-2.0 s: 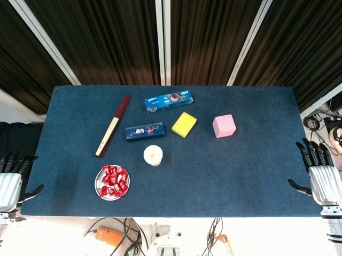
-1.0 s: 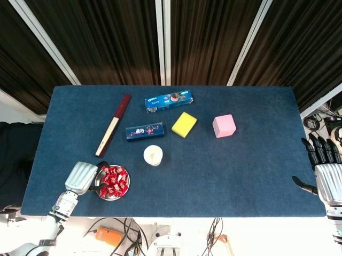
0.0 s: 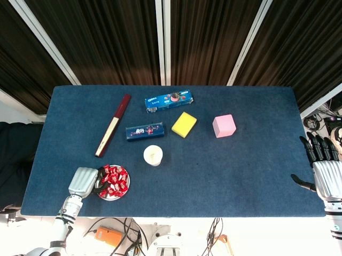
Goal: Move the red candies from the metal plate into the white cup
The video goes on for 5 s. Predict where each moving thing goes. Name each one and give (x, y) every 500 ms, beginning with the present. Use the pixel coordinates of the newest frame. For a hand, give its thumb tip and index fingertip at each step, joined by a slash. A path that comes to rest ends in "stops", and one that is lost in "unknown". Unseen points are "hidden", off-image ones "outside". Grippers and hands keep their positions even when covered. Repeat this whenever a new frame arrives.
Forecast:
red wrapped candy: (105, 179) (111, 168) (142, 157) (152, 158) stops
red wrapped candy: (106, 170) (106, 170) (106, 170) hidden hidden (107, 170) (107, 170) (111, 167) (148, 157) (154, 154) (154, 154)
red wrapped candy: (104, 192) (104, 190) hidden (104, 190) (104, 190) (104, 189) (105, 185) (106, 184) hidden hidden (107, 183)
left robot hand: (107, 183)/(104, 175) (113, 173)/(111, 163) (143, 161)/(142, 153) (139, 159)/(141, 141) (117, 171)/(121, 155) (108, 175)/(113, 164) (105, 174)/(108, 165) (111, 171)/(113, 163) (148, 161)/(150, 153) (150, 158)/(157, 141) (123, 165)/(127, 151)
right robot hand: (291, 174)/(300, 137) (293, 175)/(302, 137) (295, 177)/(306, 139) (295, 176)/(305, 138) (293, 176)/(303, 138) (293, 178)/(304, 139) (293, 178)/(304, 139) (294, 178)/(305, 139) (299, 178)/(310, 140) (300, 178)/(313, 140) (297, 176)/(308, 138)

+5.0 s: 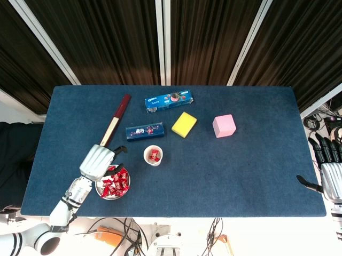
red wrapped candy: (115, 170) (116, 169) (117, 169) (117, 169) (119, 167) (129, 158) (149, 153) (152, 158) stops
left robot hand: (123, 165)/(127, 151) (120, 173)/(126, 162) (119, 172)/(123, 162) (118, 173)/(121, 164) (119, 170)/(122, 163) (127, 160)/(129, 153) (148, 156)/(150, 148) (138, 161)/(143, 148) (121, 170)/(126, 157) (119, 178)/(125, 166) (119, 178)/(125, 166)
right robot hand: (297, 176)/(308, 138) (298, 178)/(309, 140) (298, 179)/(310, 141) (298, 179)/(310, 140) (298, 178)/(311, 140) (300, 178)/(313, 140) (303, 178)/(316, 140) (301, 177)/(315, 139) (299, 176)/(311, 138) stops

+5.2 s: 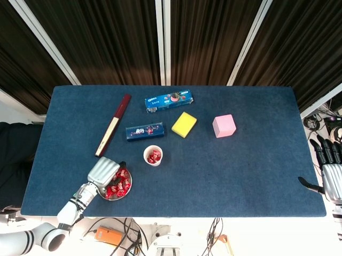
red wrapped candy: (123, 173) (121, 175) (132, 166) (145, 154) (151, 154) stops
red wrapped candy: (115, 176) (115, 177) (115, 177) (114, 177) hidden (114, 177) (114, 176) (115, 176) (115, 177) (116, 175) (131, 162)
left robot hand: (120, 179)/(125, 166) (120, 180)/(123, 170) (130, 171)/(133, 160) (143, 159)/(147, 149) (148, 157)/(153, 144) (137, 165)/(142, 149) (117, 176)/(124, 162) (111, 182)/(117, 170) (112, 182)/(118, 172) (114, 179)/(119, 170) (129, 165)/(133, 157)
right robot hand: (298, 178)/(310, 140) (298, 178)/(310, 140) (299, 178)/(311, 140) (300, 177)/(313, 139) (302, 175)/(316, 136) (300, 173)/(313, 134) (299, 174)/(311, 136) (298, 175)/(310, 137) (298, 175)/(310, 137) (298, 175)/(311, 137) (300, 175)/(313, 137)

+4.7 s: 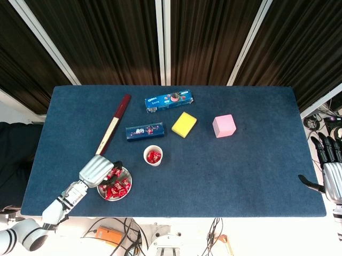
red wrapped candy: (117, 172) (140, 155) (149, 153) (151, 156) stops
red wrapped candy: (104, 186) (104, 185) (104, 185) (104, 185) (104, 185) (104, 185) (104, 185) (108, 180) (127, 165) (149, 153) (152, 152)
left robot hand: (116, 177)/(120, 167) (138, 158)/(142, 149) (143, 158)/(147, 147) (128, 162)/(132, 147) (104, 180)/(109, 164) (101, 191)/(106, 175) (104, 190)/(107, 179) (108, 184)/(111, 175) (126, 169)/(130, 160) (146, 158)/(151, 147) (142, 158)/(148, 142)

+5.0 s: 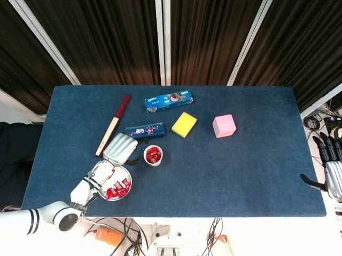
red wrapped candy: (118, 186) (118, 186) (118, 186) (118, 186) (118, 187) (121, 177) (137, 159) (150, 154) (153, 154) stops
left robot hand: (142, 158)/(148, 142) (113, 177)/(119, 162) (114, 188)/(120, 177) (114, 190)/(120, 180) (115, 190)/(121, 183) (118, 178)/(122, 171) (134, 160)/(137, 153) (146, 155)/(149, 144) (134, 159)/(138, 144) (108, 181)/(112, 165) (111, 192)/(113, 177)
right robot hand: (300, 174)/(313, 137) (297, 174)/(308, 136) (297, 175)/(308, 137) (296, 176)/(307, 137) (296, 176)/(307, 137) (296, 175)/(308, 137) (298, 175)/(310, 137) (299, 175)/(312, 137) (299, 175)/(312, 137) (295, 174)/(306, 136) (294, 174)/(305, 136)

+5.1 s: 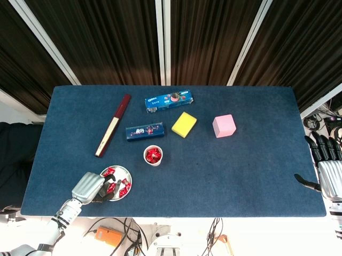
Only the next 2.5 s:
red wrapped candy: (112, 187) (110, 187) (106, 185) (121, 169) (142, 158) (149, 154)
left robot hand: (113, 194)/(114, 179) (111, 193)/(113, 180) (105, 190)/(108, 180) (120, 173)/(123, 165) (140, 162)/(143, 153) (149, 159)/(153, 146)
right robot hand: (294, 174)/(305, 136) (294, 174)/(304, 136) (294, 174)/(304, 136) (294, 175)/(305, 137) (299, 176)/(310, 137) (300, 176)/(313, 138)

